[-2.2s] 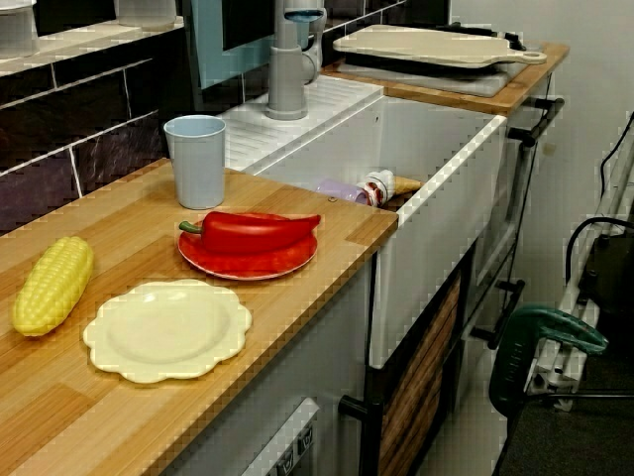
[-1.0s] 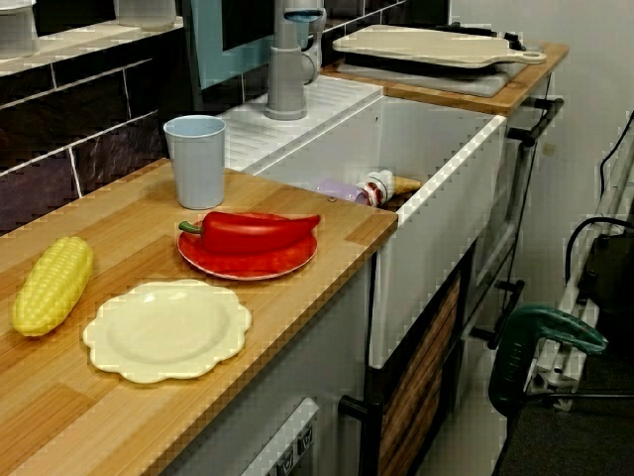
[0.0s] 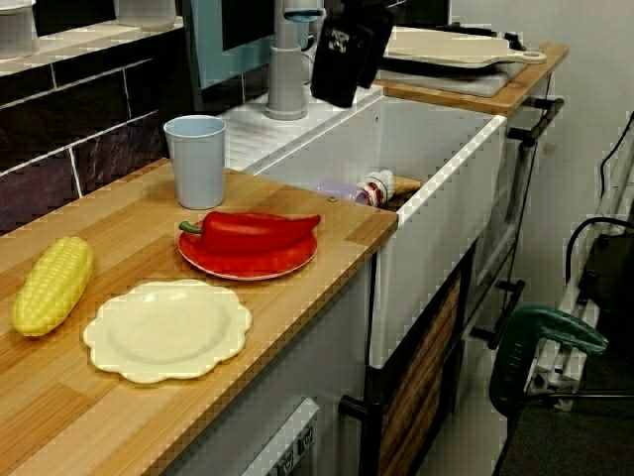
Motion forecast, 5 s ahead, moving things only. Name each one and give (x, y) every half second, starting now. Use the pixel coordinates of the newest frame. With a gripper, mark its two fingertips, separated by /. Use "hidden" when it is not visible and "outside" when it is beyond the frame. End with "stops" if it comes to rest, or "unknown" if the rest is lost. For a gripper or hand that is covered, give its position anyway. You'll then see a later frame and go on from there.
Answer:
black robot gripper: (331, 102)/(355, 83) (299, 129)/(316, 108) (278, 145)/(291, 121) (273, 142)/(289, 117) (265, 148)/(282, 122) (253, 167)/(268, 140) (240, 185)/(254, 158) (240, 204)/(254, 175) (240, 222)/(255, 191) (235, 241)/(250, 209) (233, 253)/(247, 222)

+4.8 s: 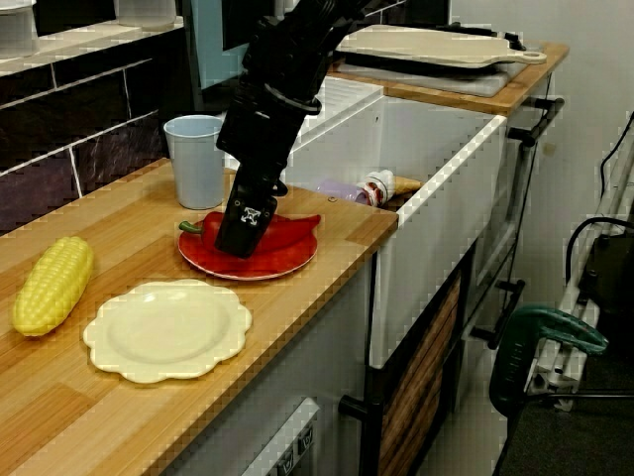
red chili pepper: (251, 233) (249, 233) (246, 233) (229, 232) (200, 229) (172, 227) (162, 256) (157, 293) (155, 312) (156, 305) (157, 303)
black robot gripper: (233, 253)/(248, 220) (234, 252)/(247, 225) (235, 252)/(246, 230) (217, 252)/(228, 232) (186, 252)/(200, 231) (155, 252)/(171, 230) (142, 265)/(161, 240) (133, 282)/(156, 253) (131, 292)/(155, 260) (140, 292)/(162, 256) (133, 266)/(168, 229)

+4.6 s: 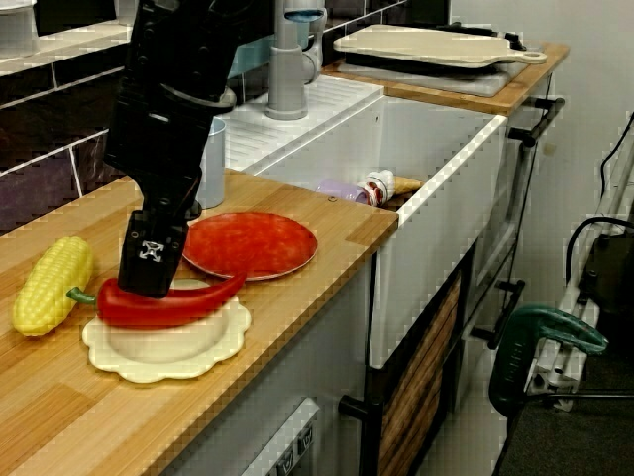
black robot gripper: (142, 293)/(163, 256) (131, 260)/(170, 222) (131, 233)/(175, 197) (147, 217)/(178, 184) (162, 200)/(181, 171) (141, 204)/(164, 173) (120, 208)/(147, 176) (110, 208)/(141, 177) (106, 206)/(144, 177) (102, 205)/(146, 177) (101, 200)/(143, 179)

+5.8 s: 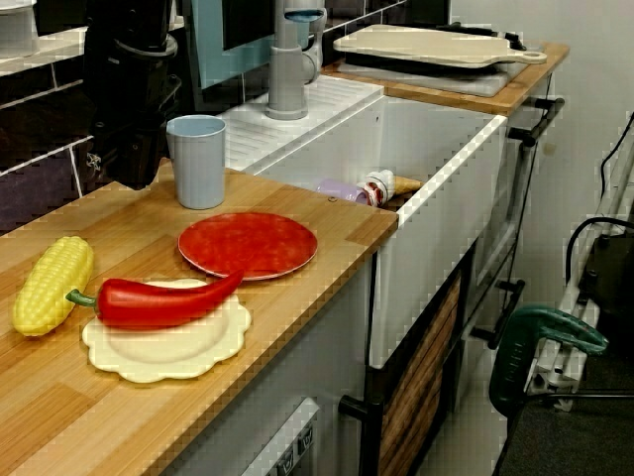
light blue cup: (197, 161) (202, 159) (206, 158) (213, 155) (218, 153) (218, 156) (217, 158) (217, 161) (220, 159) (228, 155) (236, 152)
black robot gripper: (101, 190)/(135, 184) (124, 179)/(159, 171) (147, 168)/(183, 157) (170, 162)/(205, 149) (175, 161)/(210, 147) (155, 162)/(188, 150) (135, 163)/(167, 152) (117, 163)/(149, 154) (124, 162)/(157, 152) (153, 162)/(184, 153) (182, 163)/(212, 155)

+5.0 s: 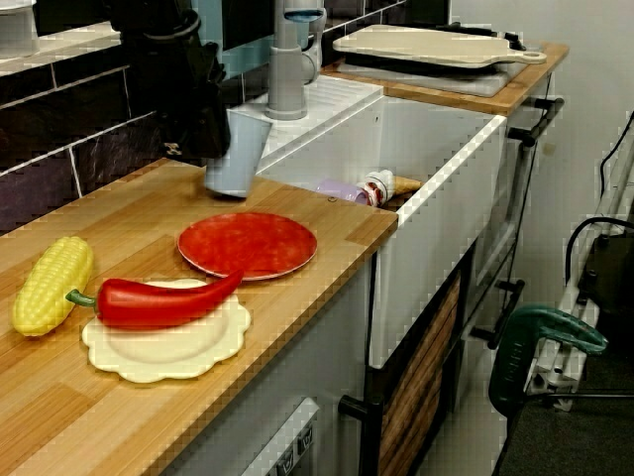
black robot gripper: (182, 163)/(212, 155) (188, 166)/(217, 159) (194, 168)/(221, 163) (190, 181)/(218, 168) (180, 201)/(209, 175) (169, 220)/(199, 181) (155, 233)/(185, 190) (141, 245)/(170, 199) (134, 263)/(160, 215) (131, 287)/(156, 242) (132, 297)/(155, 254)

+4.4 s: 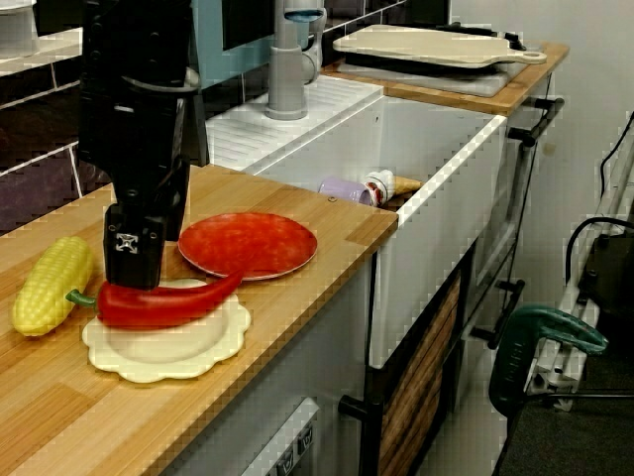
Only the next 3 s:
red chili pepper: (157, 303) (157, 302) (157, 300) (157, 299) (157, 297) (163, 277) (173, 245)
black robot gripper: (131, 286)/(157, 239) (132, 295)/(155, 252) (133, 304)/(154, 264) (135, 313)/(152, 277) (136, 323)/(151, 289) (142, 307)/(156, 276) (151, 275)/(166, 245)

